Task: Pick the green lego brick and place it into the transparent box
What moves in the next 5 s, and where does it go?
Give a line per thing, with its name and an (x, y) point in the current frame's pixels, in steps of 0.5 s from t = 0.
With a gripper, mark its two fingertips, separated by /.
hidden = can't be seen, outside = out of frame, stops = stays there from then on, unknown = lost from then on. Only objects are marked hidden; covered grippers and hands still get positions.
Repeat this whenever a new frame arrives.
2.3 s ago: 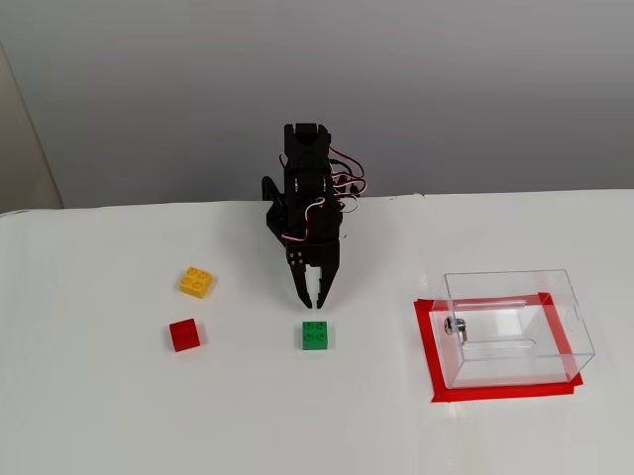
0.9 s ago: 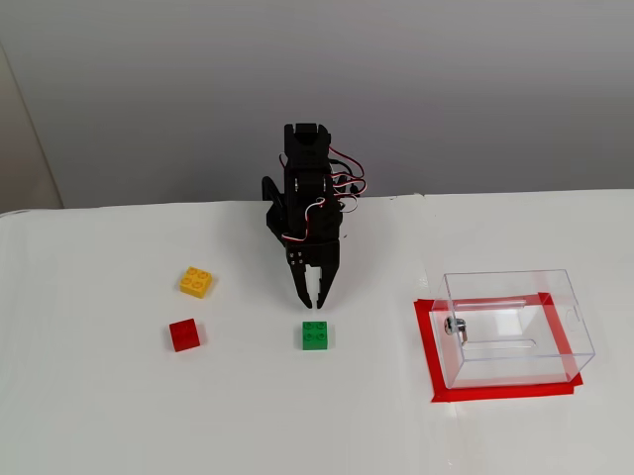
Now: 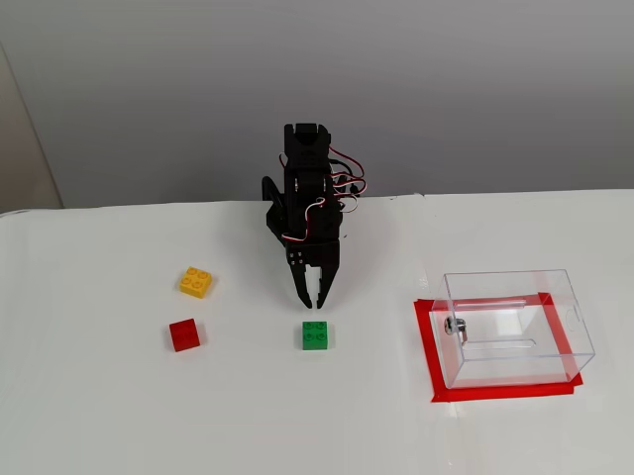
black gripper: (310, 307)/(319, 307) (310, 308)/(319, 308) (320, 310)/(328, 309) (317, 313)/(335, 311) (303, 316)/(336, 312) (289, 319)/(337, 314) (277, 322)/(335, 319) (279, 331)/(337, 327) (285, 335)/(342, 329) stops

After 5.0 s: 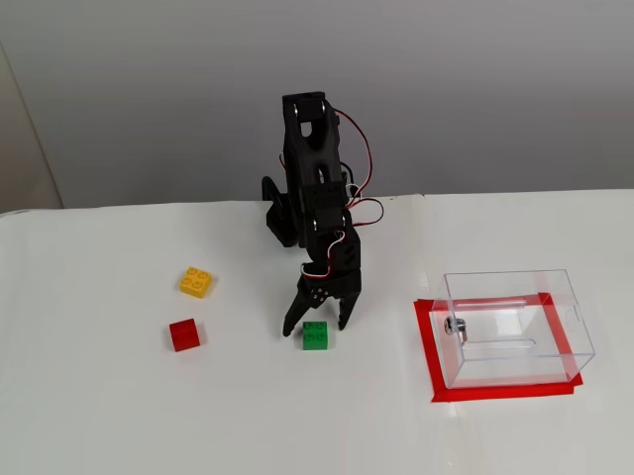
green lego brick: (315, 335) (315, 335) (319, 337) (323, 338) (329, 341) (345, 339) (396, 310) (452, 289) (491, 295) (513, 300) (512, 304)
black gripper: (286, 335)/(341, 329) (286, 335)/(341, 329) (295, 336)/(340, 329) (303, 336)/(338, 329) (311, 340)/(342, 333) (325, 342)/(358, 333) (375, 319)/(404, 302) (432, 302)/(455, 279) (472, 309)/(490, 285) (496, 314)/(510, 291) (494, 318)/(507, 295)

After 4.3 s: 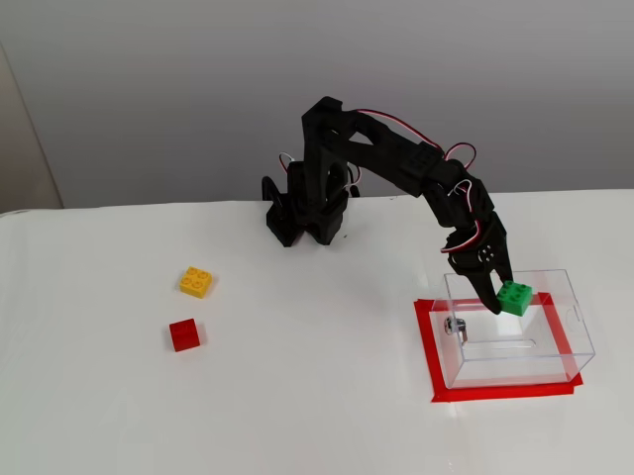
green lego brick: (514, 298) (512, 302) (506, 321) (499, 346) stops
black gripper: (496, 313)/(511, 289) (494, 316)/(508, 293) (490, 323)/(506, 296) (491, 321)/(506, 296) (484, 302)/(492, 291) (449, 284)/(455, 280) (382, 279)/(390, 279) (347, 293)/(355, 293) (322, 310)/(329, 311) stops

